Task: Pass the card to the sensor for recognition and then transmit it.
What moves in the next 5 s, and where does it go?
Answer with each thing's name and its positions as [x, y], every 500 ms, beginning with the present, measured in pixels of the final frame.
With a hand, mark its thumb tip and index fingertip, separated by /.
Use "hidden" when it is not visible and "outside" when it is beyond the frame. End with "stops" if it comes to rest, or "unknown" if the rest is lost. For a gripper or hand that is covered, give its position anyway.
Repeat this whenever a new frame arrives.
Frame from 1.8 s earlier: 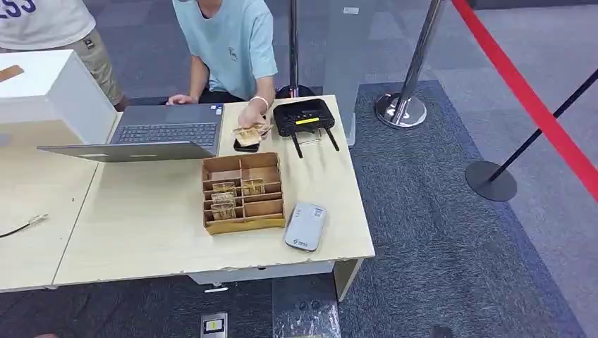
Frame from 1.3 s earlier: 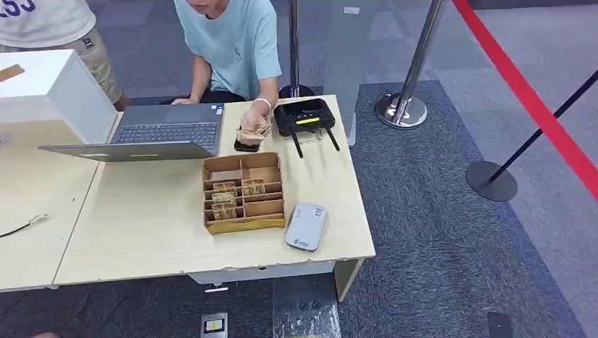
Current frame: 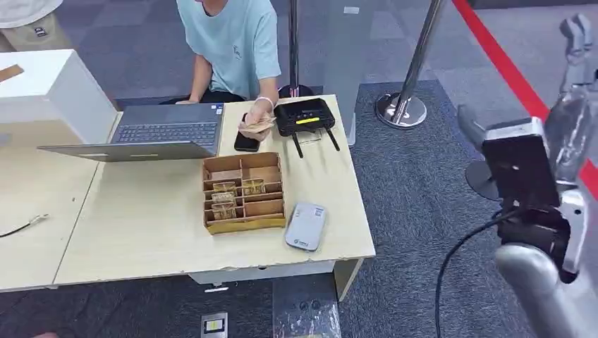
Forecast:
tan printed card: [259, 126] [259, 128] [261, 133] [267, 151] [272, 157] [295, 165] [323, 175] [328, 198] [319, 217] [316, 186] [313, 155]
right robot hand: [462, 107]/[569, 21] [357, 143]/[395, 73] [271, 176]/[256, 120] [275, 184]/[264, 131] [277, 171]/[272, 148] [296, 174]/[296, 160] [320, 182]/[323, 169] [328, 199]/[332, 194] [326, 212]/[330, 217] [323, 183]/[328, 187] [320, 154]/[327, 157]
human hand on the right: [267, 121]/[258, 136] [269, 123]/[258, 136] [271, 128]/[260, 138] [274, 142]/[264, 149] [283, 143]/[267, 151] [267, 138]/[251, 146] [245, 131]/[229, 139] [236, 132]/[223, 140] [238, 137]/[227, 145] [248, 136]/[239, 147] [258, 136]/[250, 149]

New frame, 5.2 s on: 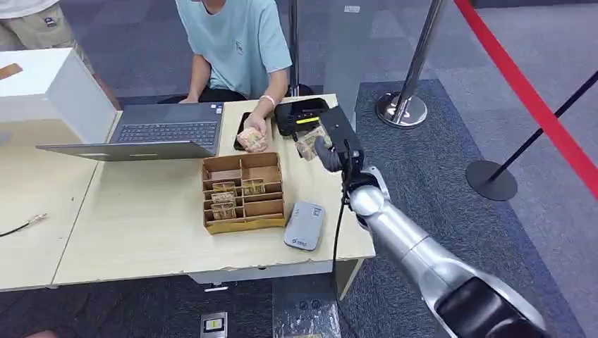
tan printed card: [312, 143] hidden hidden [249, 94] [236, 115] [240, 115] [244, 99] [256, 84] [266, 70] [263, 67] [262, 60]
right robot hand: [319, 142]/[326, 145] [300, 133]/[307, 130] [282, 125]/[288, 116] [265, 123]/[275, 99] [250, 152]/[254, 114] [229, 180]/[228, 138] [234, 187]/[234, 142] [258, 177]/[255, 139] [278, 169]/[271, 138] [273, 176]/[265, 150] [243, 193]/[235, 164]
human hand on the right: [263, 135]/[254, 149] [266, 132]/[258, 148] [270, 128]/[262, 146] [255, 99]/[245, 110] [238, 103]/[240, 114] [240, 113]/[236, 122] [251, 95]/[234, 105] [264, 80]/[246, 86] [273, 66]/[254, 71] [270, 62]/[252, 68] [267, 59]/[251, 61]

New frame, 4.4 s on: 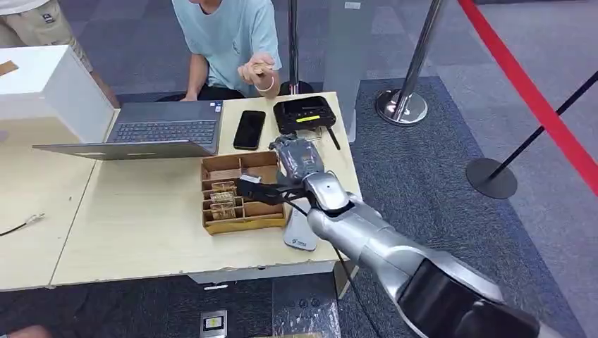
tan printed card: [263, 68] [264, 63] [242, 45] [178, 14] hidden hidden [164, 2] hidden hidden hidden hidden
right robot hand: [279, 173]/[271, 147] [246, 191]/[239, 162] [233, 199]/[224, 166] [238, 197]/[234, 162] [248, 198]/[243, 162] [254, 198]/[249, 163] [255, 198]/[250, 164] [254, 200]/[251, 168] [252, 203]/[251, 171] [253, 199]/[251, 172] [254, 191]/[254, 178]
human hand on the right: [270, 63]/[251, 69] [270, 61]/[253, 65] [245, 47]/[233, 43] [181, 11]/[171, 10] [178, 0]/[171, 0] [175, 0]/[168, 0] [165, 1]/[150, 1] [194, 5]/[189, 2] [223, 8]/[227, 3] stops

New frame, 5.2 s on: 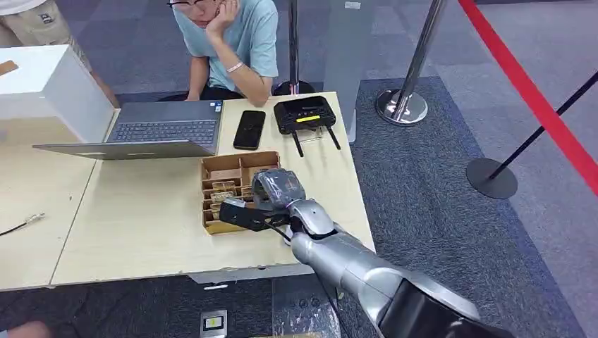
tan printed card: hidden hidden hidden [228, 22] [227, 136] [227, 146] [227, 129] [237, 132] stops
right robot hand: [255, 188]/[255, 180] [258, 184]/[258, 176] [263, 167]/[263, 156] [247, 191]/[249, 148] [227, 207]/[226, 160] [211, 222]/[206, 173] [209, 229]/[204, 179] [227, 206]/[225, 194] [235, 215]/[229, 183] [231, 213]/[221, 177] [228, 214]/[218, 182]
human hand on the right: [221, 8]/[224, 3] [220, 11]/[223, 4] [219, 11]/[222, 5] [223, 19]/[226, 8] [226, 139]/[228, 151] [226, 146]/[235, 155] [228, 128]/[231, 138] [239, 131]/[253, 148] stops

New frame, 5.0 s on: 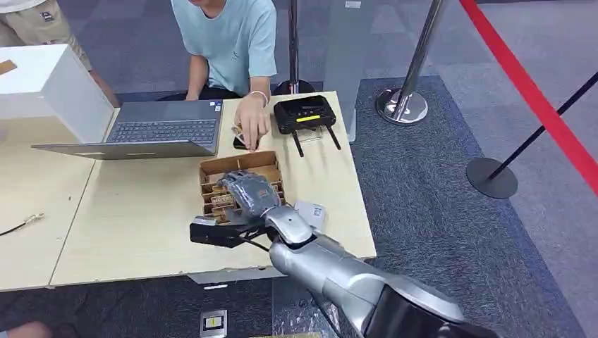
tan printed card: [239, 134] [237, 132] [236, 135] [235, 135] [233, 135] [233, 134] [233, 135] [232, 135] [231, 135] [231, 138] [232, 144]
right robot hand: [228, 214]/[218, 182] [226, 215]/[218, 184] [225, 216]/[219, 187] [225, 222]/[217, 191] [223, 224]/[214, 187] [218, 199]/[216, 141] [239, 143]/[251, 77] [256, 151]/[269, 85] [274, 159]/[287, 93] [296, 176]/[309, 115] [327, 208]/[337, 159]
human hand on the right: [240, 133]/[252, 152] [238, 130]/[250, 150] [237, 133]/[249, 153] [236, 133]/[247, 154] [235, 134]/[246, 155] [234, 134]/[245, 154] [233, 134]/[245, 154] [232, 134]/[244, 154] [232, 134]/[243, 155] [232, 137]/[242, 157] [234, 144]/[238, 162]

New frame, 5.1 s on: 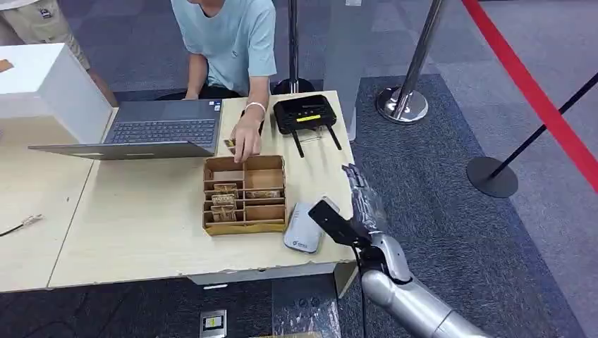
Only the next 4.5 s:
tan printed card: [232, 146] [228, 148] [209, 107] [198, 82] hidden hidden hidden hidden hidden hidden
brown divided organizer box: [244, 194] [243, 195] [243, 195] [241, 195] [235, 196] stops
tan printed card: [263, 194] [262, 195] [262, 195] [260, 196] [256, 198] hidden hidden hidden [249, 196] [249, 193]
tan printed card: [225, 189] [223, 190] [223, 190] [221, 190] [216, 190] [211, 190] hidden hidden hidden hidden
tan printed card: [223, 200] [221, 202] [221, 202] [219, 201] [214, 201] [210, 200] hidden hidden hidden hidden
tan printed card: [223, 214] [222, 216] [222, 216] [220, 215] [214, 215] [209, 214] [209, 213] [208, 212] [209, 209] [214, 200]
right robot hand: [333, 215]/[343, 167] [321, 214]/[330, 166] [307, 209]/[314, 164] [291, 209]/[296, 166] [272, 212]/[276, 165] [259, 197]/[261, 142] [253, 204]/[254, 151] [246, 210]/[247, 161] [243, 215]/[244, 169] [249, 216]/[253, 171]
human hand on the right: [235, 146]/[237, 162] [230, 147]/[234, 163] [211, 103]/[213, 121] [202, 67]/[200, 82] [205, 54]/[198, 63] [205, 83]/[202, 93] stops
human hand on the left: [193, 100]/[183, 102] [193, 100]/[183, 102] [194, 99]/[184, 101] [187, 80]/[180, 86] [182, 73]/[178, 83] [217, 189]/[207, 193] [216, 197]/[206, 202] [215, 205]/[205, 211] [215, 207]/[204, 213] [218, 193]/[207, 197]

